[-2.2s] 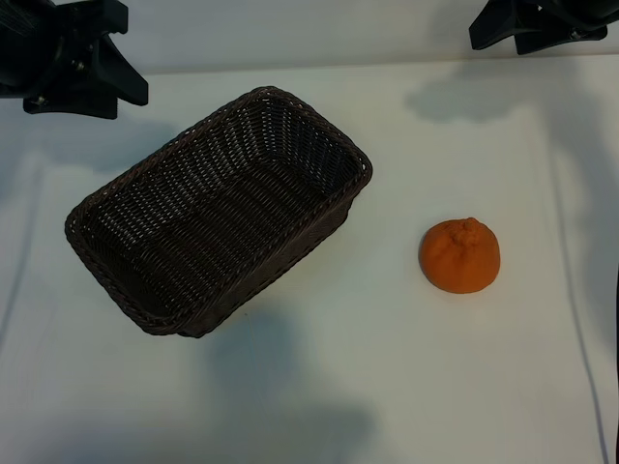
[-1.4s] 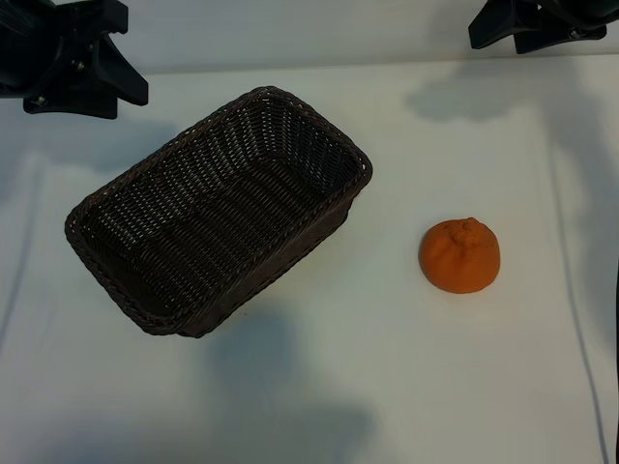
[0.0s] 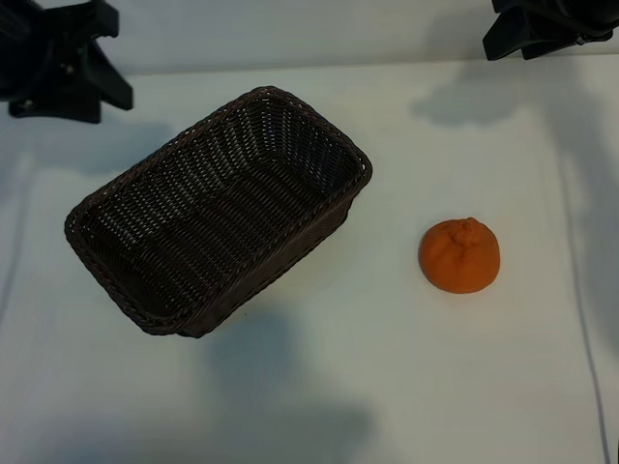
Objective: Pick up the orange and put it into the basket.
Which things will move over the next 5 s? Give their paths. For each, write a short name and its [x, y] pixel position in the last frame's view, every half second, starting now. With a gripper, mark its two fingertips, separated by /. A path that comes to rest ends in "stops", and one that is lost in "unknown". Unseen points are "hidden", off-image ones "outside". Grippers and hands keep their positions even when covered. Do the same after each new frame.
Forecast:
dark brown wicker basket: [219, 212] [219, 212] [219, 212] [219, 212] [219, 212] [219, 211] [220, 211] [225, 208] [241, 201] [245, 181] [218, 115]
robot's left gripper: [98, 111]/[130, 97] outside/[3, 97] [4, 263]/[42, 245] [19, 265]/[54, 244] [42, 257]/[72, 235] [64, 260]/[93, 237] [92, 265]/[118, 242] [129, 269]/[151, 246] [139, 263]/[149, 254] [119, 220]/[131, 212] [80, 130]/[94, 124]

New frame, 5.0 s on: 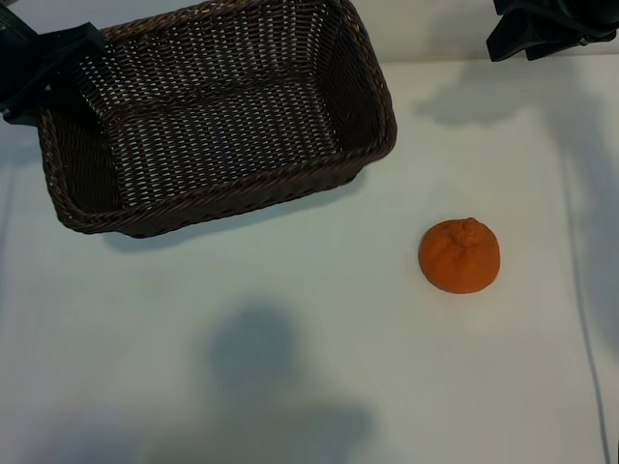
dark brown wicker basket: [218, 115] [231, 131] [263, 163] [278, 183] [280, 187] [282, 191] [289, 196] [296, 202] [298, 203] stops
robot's left gripper: [80, 130]/[94, 124] [82, 131]/[96, 126] [144, 167]/[157, 163] [159, 191]/[172, 187] [164, 192]/[177, 189] [168, 187]/[180, 184] [182, 193]/[193, 191] [189, 199]/[201, 196] [193, 199]/[204, 196] [193, 198]/[205, 196] [180, 201]/[208, 196]

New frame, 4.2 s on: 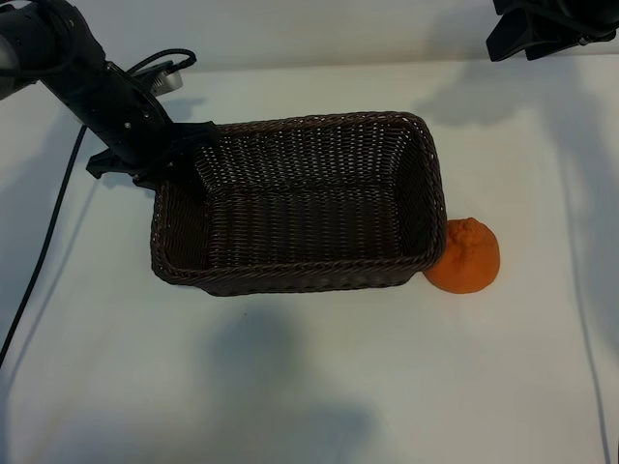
robot's left gripper: [193, 198]/[204, 196] [191, 198]/[209, 195] [172, 203]/[203, 198] [162, 189]/[194, 184] [113, 138]/[148, 132] [95, 115]/[130, 107] [105, 109]/[140, 99] [120, 142]/[152, 133] stops
robot's right gripper: [494, 51]/[525, 51] [494, 51]/[525, 51] [494, 51]/[525, 51] [494, 51]/[525, 51] [494, 51]/[525, 51] [494, 51]/[525, 52] [494, 51]/[525, 52] [494, 51]/[525, 52] [509, 77]/[539, 72] [519, 101]/[560, 91] [515, 159]/[555, 152]

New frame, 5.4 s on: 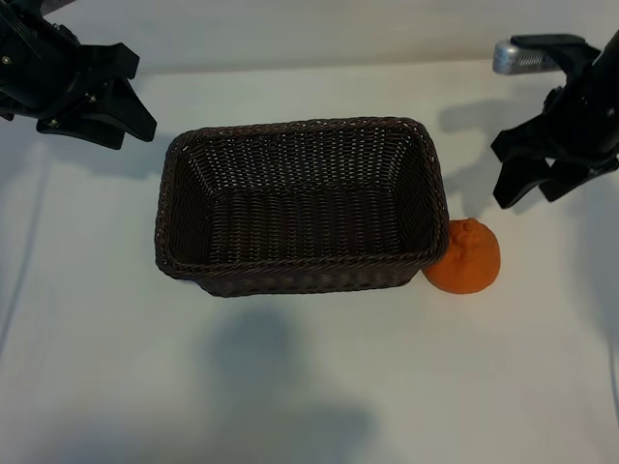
orange: [459, 256] [459, 256] [459, 256] [460, 256] [461, 256] [462, 257] [463, 248] [482, 195] [504, 145] [492, 139] [439, 151]
robot's right gripper: [503, 201]/[542, 197] [479, 208]/[517, 202] [483, 213]/[521, 206] [468, 239]/[505, 235] [477, 240]/[492, 239] [484, 242]/[486, 242] [486, 231]/[489, 231] [505, 172]/[508, 172] [521, 119]/[524, 119] [497, 116]/[499, 116] [447, 130]/[450, 129]

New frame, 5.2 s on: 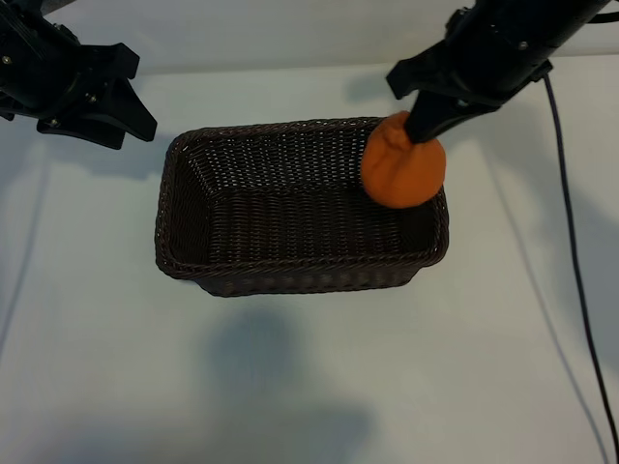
orange: [403, 161] [323, 145] [307, 157] [334, 191] [335, 202] [341, 202] [337, 204] [337, 207] [328, 222] stops
robot's right gripper: [411, 133]/[414, 133] [332, 113]/[335, 112] [311, 130]/[314, 130] [322, 177]/[325, 176] [325, 186]/[328, 185] [332, 186]/[334, 185] [331, 184]/[333, 183] [331, 188]/[334, 188] [316, 198]/[350, 187] [309, 172]/[342, 159] [378, 82]/[414, 69]

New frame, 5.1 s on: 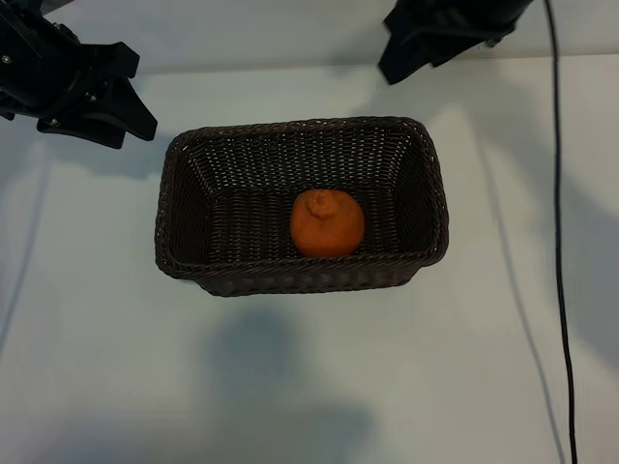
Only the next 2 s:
robot's right gripper: [389, 74]/[426, 61] [491, 127]/[527, 117] [515, 127]/[550, 118] [522, 129]/[557, 118] [527, 119]/[562, 111]

